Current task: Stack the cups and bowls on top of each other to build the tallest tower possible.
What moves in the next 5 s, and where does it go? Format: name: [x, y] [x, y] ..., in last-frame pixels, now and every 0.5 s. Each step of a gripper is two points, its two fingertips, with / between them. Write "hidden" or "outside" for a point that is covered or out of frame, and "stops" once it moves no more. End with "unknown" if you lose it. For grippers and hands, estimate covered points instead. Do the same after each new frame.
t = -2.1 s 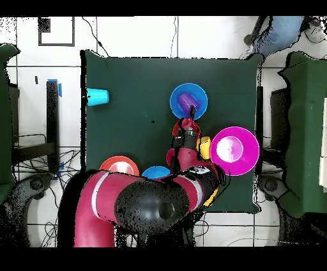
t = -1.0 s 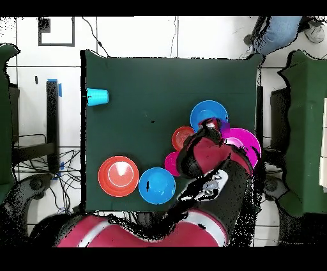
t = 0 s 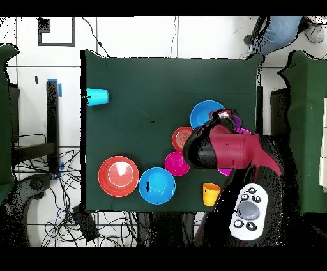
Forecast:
purple cup: [233, 123] [217, 129] hidden hidden hidden [195, 157] [196, 156] [186, 157] [188, 166] hidden [191, 166]
small red bowl: [185, 140] [185, 140] [186, 141] [190, 144] [190, 151] [192, 158] [195, 160] [189, 163] [190, 167] hidden [191, 167]
small pink bowl: [177, 164] [177, 164] [177, 164] [176, 166] [175, 171] [178, 178] [182, 182] hidden [191, 191] stops
yellow cup: hidden hidden [204, 157] [205, 163] [206, 166] [205, 167] hidden hidden hidden hidden hidden
orange cup: [211, 194] [212, 194] hidden hidden hidden hidden hidden [219, 196] hidden hidden hidden
robot gripper: [229, 116]/[232, 119] [211, 124]/[214, 126] [201, 133]/[205, 135] [196, 141]/[199, 143] [194, 149]/[197, 151] [195, 152]/[199, 154] [194, 152]/[198, 153] [183, 154]/[187, 156] [181, 166]/[185, 167] [185, 169]/[190, 172] [187, 167]/[194, 170]

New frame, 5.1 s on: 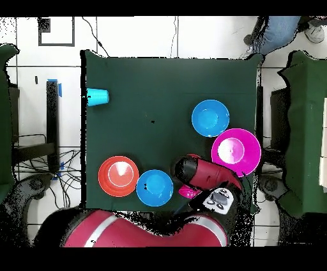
robot gripper: [187, 167]/[194, 170] [229, 166]/[237, 168] [280, 165]/[289, 166] [298, 155]/[307, 156] [246, 131]/[254, 132] [215, 137]/[222, 138] [203, 145]/[209, 146] [200, 147]/[206, 147] [210, 146]/[215, 148] [221, 146]/[225, 148] [225, 145]/[228, 146]

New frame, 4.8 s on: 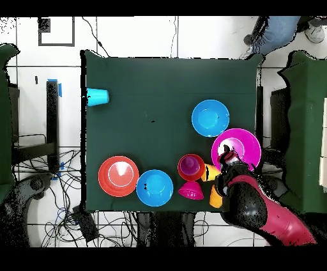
robot gripper: [225, 145]/[228, 147] [224, 144]/[228, 145] [224, 143]/[228, 144] [226, 142]/[230, 143] [229, 142]/[232, 143] [230, 143]/[234, 144] [234, 144]/[237, 145] [233, 144]/[237, 146] [233, 145]/[236, 146] [230, 146]/[233, 147] [219, 140]/[224, 141]

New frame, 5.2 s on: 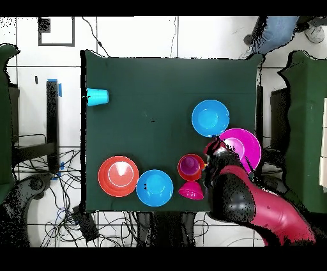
robot gripper: [214, 136]/[219, 137] [203, 131]/[208, 132] [200, 129]/[205, 129] [189, 126]/[195, 127] [174, 122]/[180, 123] [184, 124]/[189, 125] [198, 126]/[202, 127] [197, 126]/[201, 127] [205, 132]/[208, 133] [215, 143]/[219, 144] [215, 165]/[220, 166]

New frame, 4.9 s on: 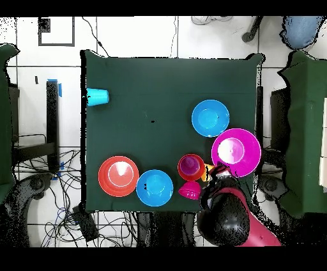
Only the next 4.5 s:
robot gripper: [216, 162]/[220, 163] [211, 179]/[217, 180] [202, 187]/[209, 187] [194, 193]/[200, 194] [186, 212]/[193, 213] [214, 196]/[222, 198] [221, 192]/[230, 195] [225, 194]/[233, 197] [230, 201]/[238, 204] [232, 209]/[241, 212]

